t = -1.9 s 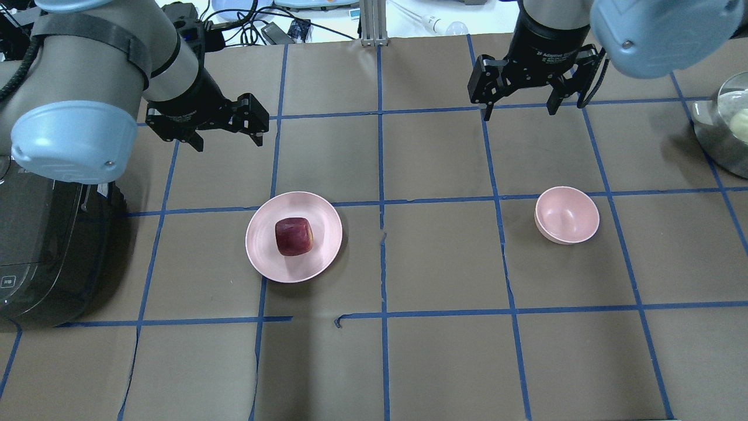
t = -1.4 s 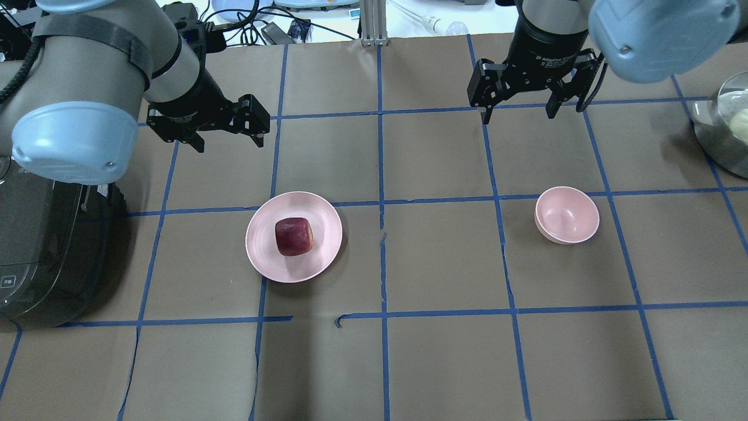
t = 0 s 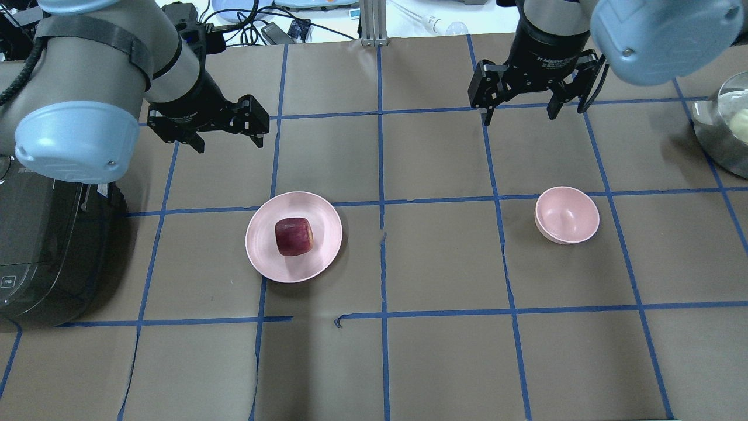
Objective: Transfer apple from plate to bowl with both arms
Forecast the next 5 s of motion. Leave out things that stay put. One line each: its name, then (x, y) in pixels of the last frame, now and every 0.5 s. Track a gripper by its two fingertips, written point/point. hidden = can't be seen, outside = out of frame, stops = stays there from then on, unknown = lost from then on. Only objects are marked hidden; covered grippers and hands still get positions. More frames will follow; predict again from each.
dark red apple: (293, 236) (293, 236) (293, 236) (293, 236) (293, 236) (293, 236) (295, 236) (298, 228) (305, 206) (319, 187) (331, 173)
small pink bowl: (567, 215) (567, 215) (567, 215) (567, 215) (567, 215) (567, 215) (567, 215) (567, 215) (567, 216) (568, 219) (551, 220)
robot's left gripper: (206, 149)/(260, 143) (207, 149)/(261, 144) (241, 171)/(290, 163) (285, 204)/(329, 199) (289, 208)/(332, 206) (271, 221)/(314, 216) (276, 237)/(317, 224) (284, 234)/(314, 227) (293, 200)/(323, 194) (308, 176)/(339, 169) (319, 175)/(350, 166)
robot's right gripper: (488, 119)/(548, 114) (488, 119)/(547, 115) (488, 120)/(547, 116) (488, 123)/(547, 119) (491, 126)/(550, 121) (501, 152)/(555, 149) (500, 188)/(548, 186) (542, 196)/(588, 195) (573, 216)/(613, 215) (585, 222)/(600, 220) (586, 211)/(587, 210)

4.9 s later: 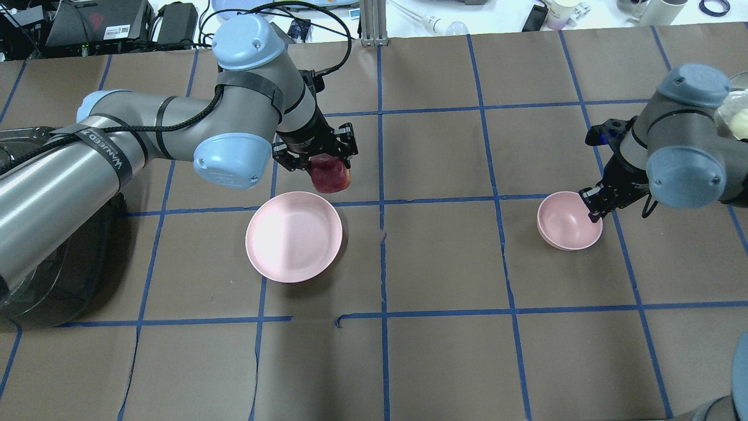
dark red apple: (330, 173) (334, 174) (337, 174) (338, 174) (340, 175) (343, 175) (347, 175) (386, 190) (428, 214) (447, 226) (450, 229)
small pink bowl: (569, 221) (507, 218) (462, 219) (449, 232) stops
robot's left gripper: (316, 174)/(347, 165) (322, 175)/(353, 166) (324, 175)/(355, 165) (324, 175)/(355, 165) (325, 174)/(356, 165) (325, 174)/(356, 165) (332, 176)/(363, 166) (370, 190)/(402, 179) (414, 216)/(447, 205) (431, 227)/(463, 215) (432, 230)/(466, 218)
robot's right gripper: (591, 217)/(593, 217) (542, 199)/(543, 199) (480, 223)/(482, 223) (473, 230)/(476, 230) (465, 203)/(496, 201) (483, 173)/(533, 168) (503, 139)/(563, 132) (514, 106)/(581, 98) (511, 106)/(577, 98) (513, 96)/(580, 92) (513, 95)/(580, 94)

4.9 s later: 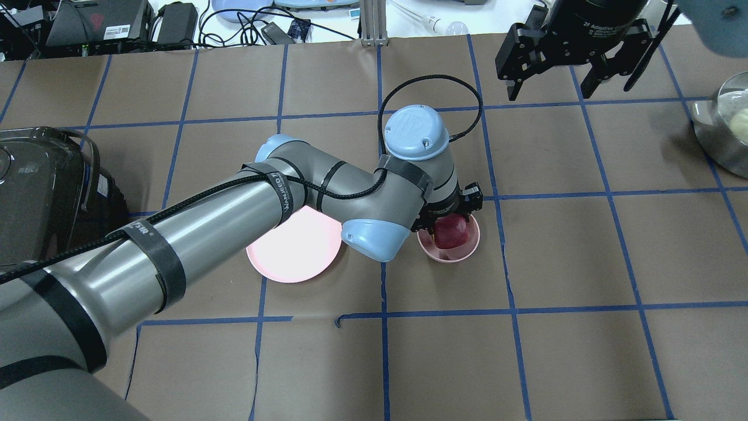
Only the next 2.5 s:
robot's left gripper: (433, 230)/(465, 218) (427, 225)/(469, 211) (386, 198)/(432, 188) (299, 180)/(349, 176) (231, 148)/(287, 141) (192, 133)/(250, 129)

